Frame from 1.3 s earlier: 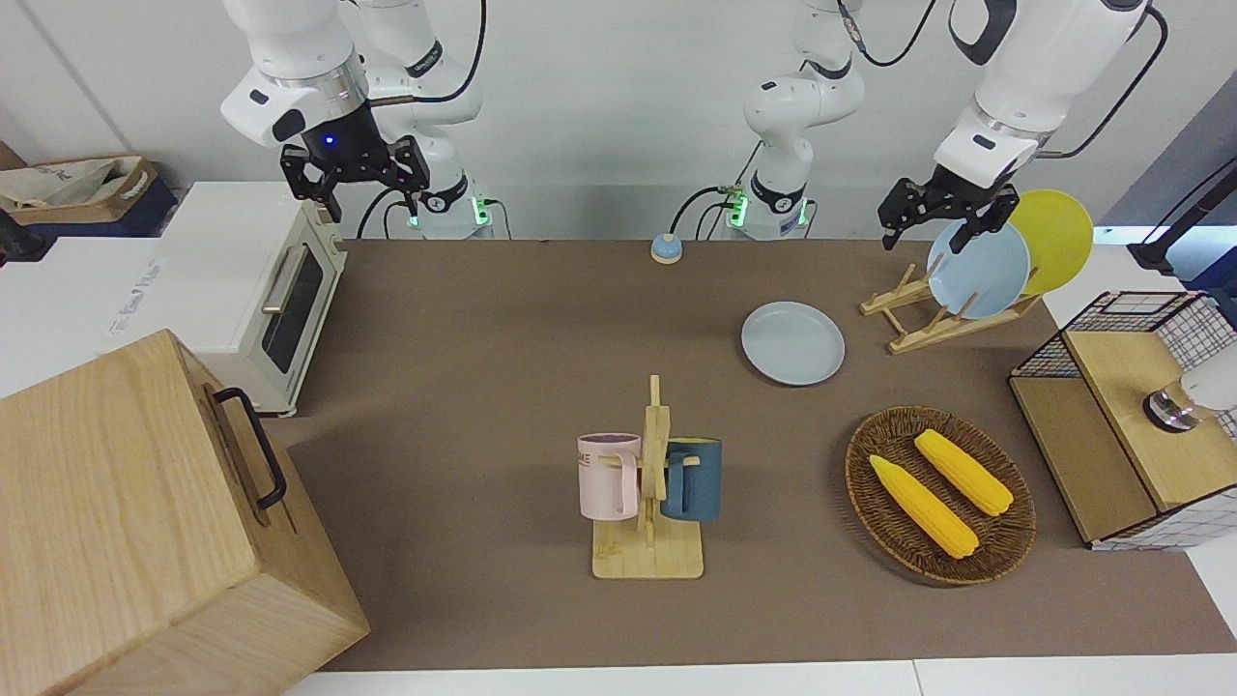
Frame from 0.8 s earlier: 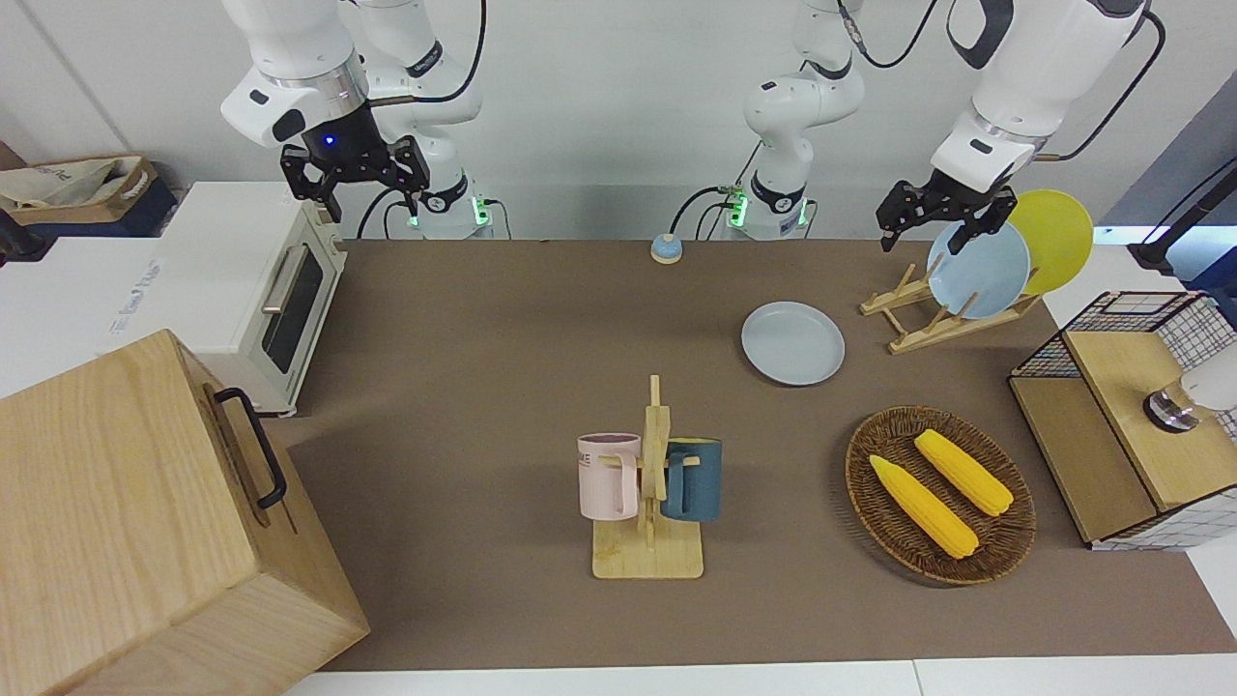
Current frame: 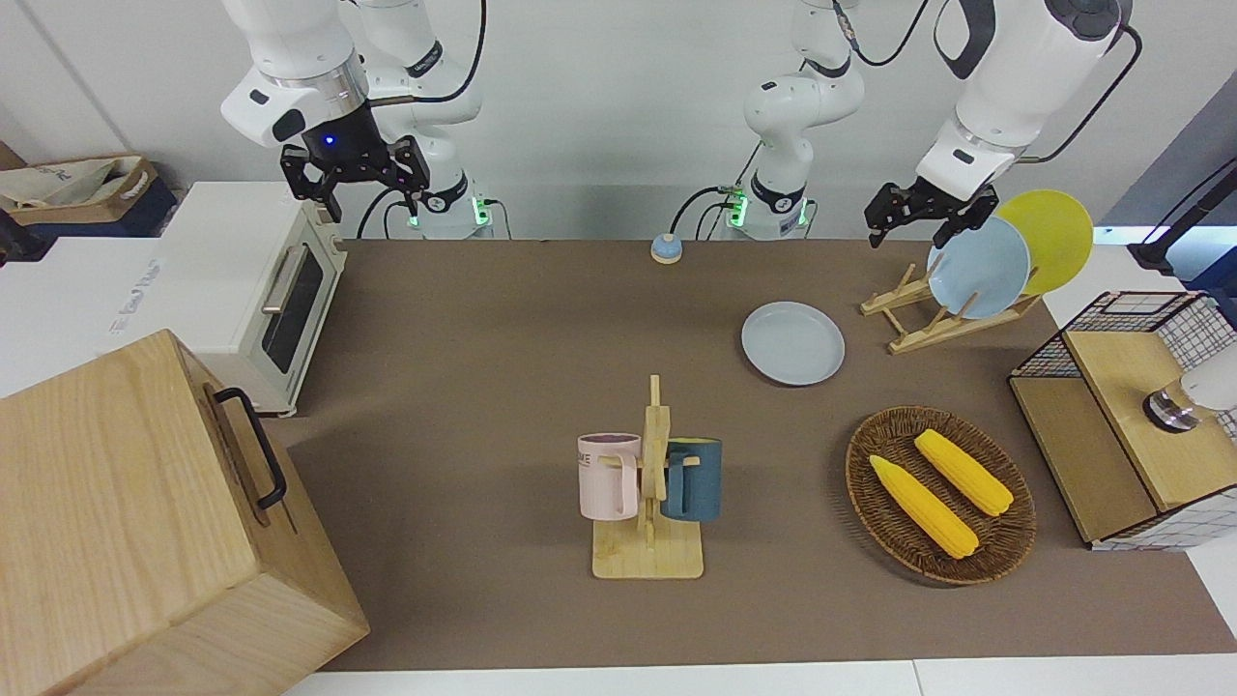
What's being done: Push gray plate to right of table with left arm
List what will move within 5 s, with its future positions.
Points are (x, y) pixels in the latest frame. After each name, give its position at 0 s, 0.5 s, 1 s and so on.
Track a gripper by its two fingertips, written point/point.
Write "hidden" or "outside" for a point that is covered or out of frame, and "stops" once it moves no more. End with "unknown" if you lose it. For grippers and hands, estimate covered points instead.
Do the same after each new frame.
gray plate: (792, 342) (792, 342) (792, 342) (792, 342) (792, 342) (791, 342) (789, 343) (759, 345) (675, 349) (592, 352) (538, 354)
right gripper: (874, 247)/(937, 247) (860, 272)/(918, 272) (847, 296)/(899, 296) (829, 315)/(878, 313) (812, 334)/(858, 331) (819, 338)/(841, 335) (824, 341)/(832, 339) (798, 343)/(805, 341) (716, 345)/(723, 343) (634, 347)/(640, 345) (581, 348)/(589, 346)

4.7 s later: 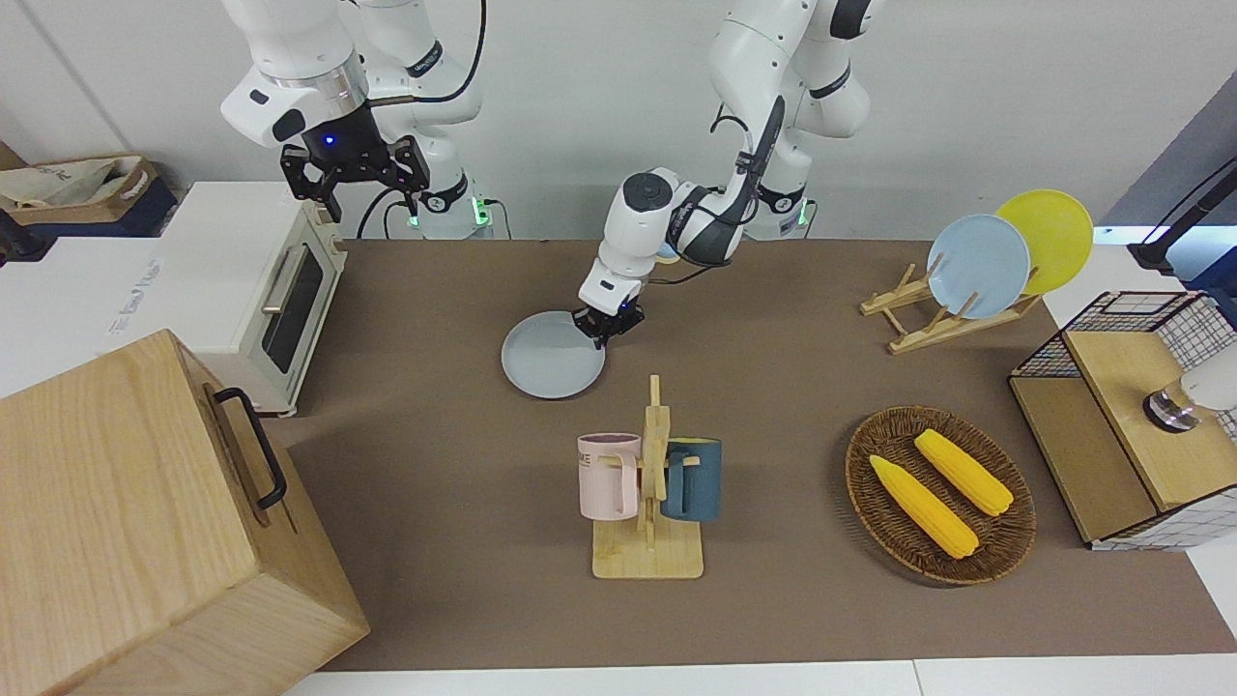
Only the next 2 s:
gray plate: (553, 354) (528, 354) stops
right gripper: (595, 348)/(601, 346) (571, 348)/(583, 346) (578, 350)/(626, 346) (650, 331)/(703, 330) (755, 300)/(811, 304)

